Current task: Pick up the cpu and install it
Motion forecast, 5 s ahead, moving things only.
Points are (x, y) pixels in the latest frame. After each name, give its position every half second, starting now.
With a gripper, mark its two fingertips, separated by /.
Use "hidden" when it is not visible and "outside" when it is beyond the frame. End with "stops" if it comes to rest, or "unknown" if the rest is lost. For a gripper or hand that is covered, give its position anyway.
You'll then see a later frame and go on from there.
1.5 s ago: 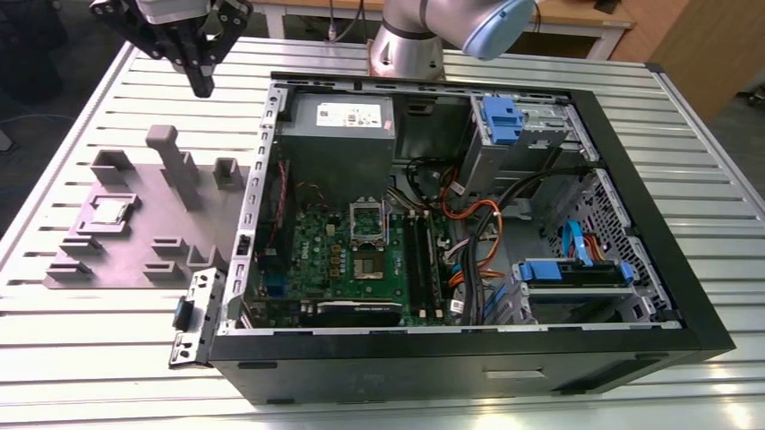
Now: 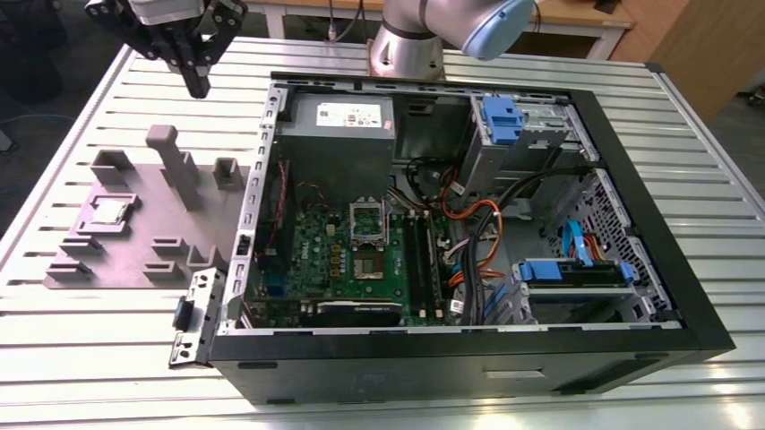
gripper: (204, 99)/(203, 99) (202, 100)/(202, 100) (201, 100)/(201, 100) (201, 100)/(201, 100) (192, 100)/(192, 100) (184, 100)/(183, 100) (174, 100)/(173, 100) (165, 101)/(165, 101) (160, 101)/(160, 101) stops

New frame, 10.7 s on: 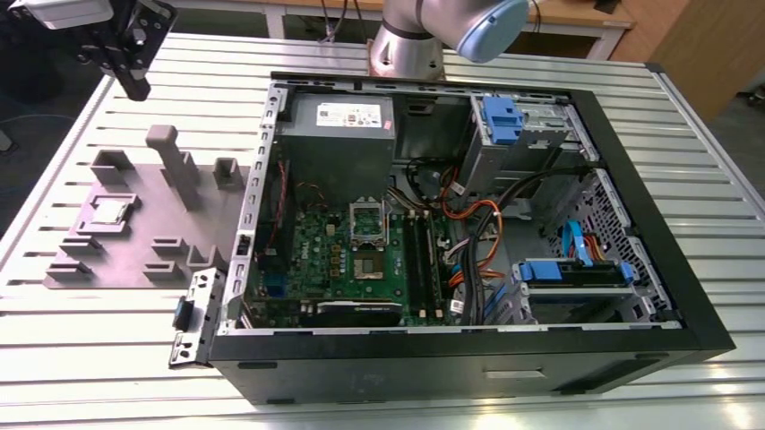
gripper: (145, 104)/(145, 104) (139, 104)/(138, 104) (130, 104)/(129, 104) (126, 105)/(125, 105) (123, 106)/(122, 106) (122, 107)/(121, 107) (121, 107)/(120, 107) (118, 107)/(118, 107) stops

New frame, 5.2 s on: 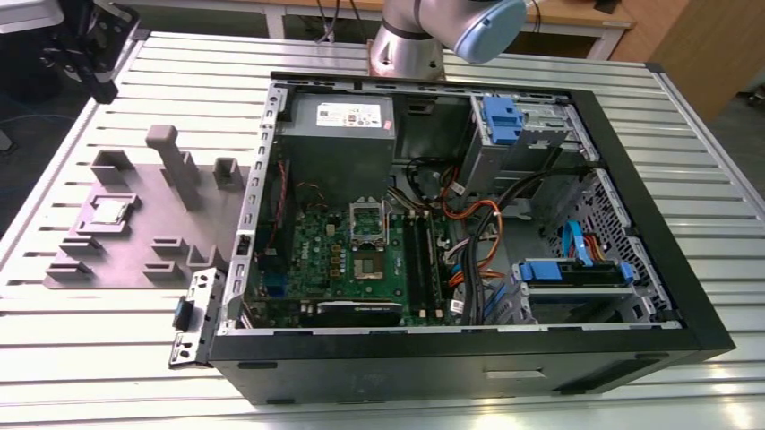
gripper: (113, 107)/(112, 107) (112, 107)/(111, 107) (111, 107)/(110, 107) (109, 107)/(108, 107) (108, 107)/(107, 107) (107, 108)/(106, 108) (105, 108)/(105, 108) (104, 108)/(104, 108) (102, 108)/(102, 108) (101, 108)/(100, 108) (95, 108)/(95, 108)

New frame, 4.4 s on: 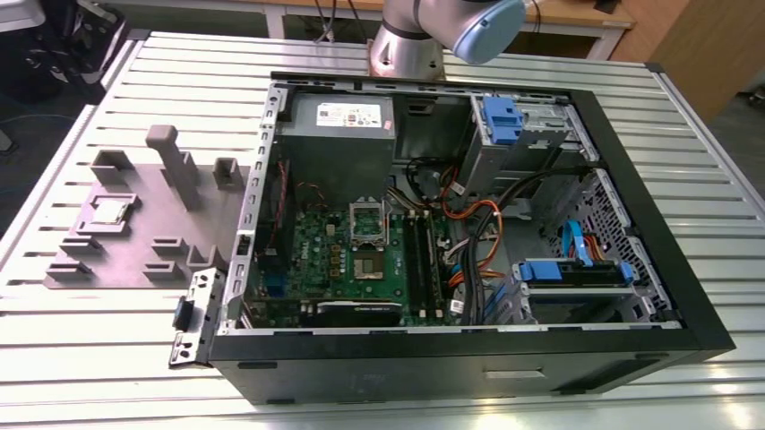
gripper: (101, 108)/(101, 108) (98, 108)/(97, 108) (88, 109)/(88, 109) (85, 109)/(85, 109) (83, 109)/(82, 109) (81, 109)/(80, 109) (79, 109)/(79, 109) (78, 109)/(77, 109) (76, 110)/(76, 110) (72, 110)/(71, 110) (63, 111)/(62, 111)

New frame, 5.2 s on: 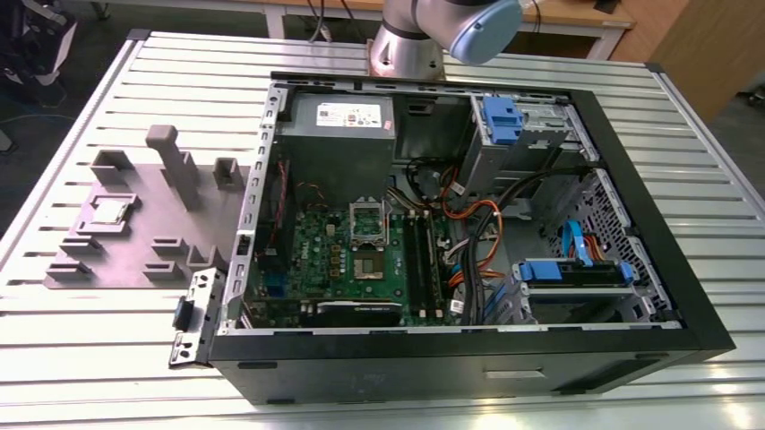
gripper: (60, 111)/(60, 111) (56, 111)/(56, 111) (56, 112)/(55, 111) (54, 112)/(54, 112) (45, 112)/(45, 112) (41, 112)/(40, 112) (41, 113)/(40, 112) (41, 112)/(40, 112) (41, 114)/(40, 114) (42, 117)/(42, 117) (50, 118)/(34, 117)

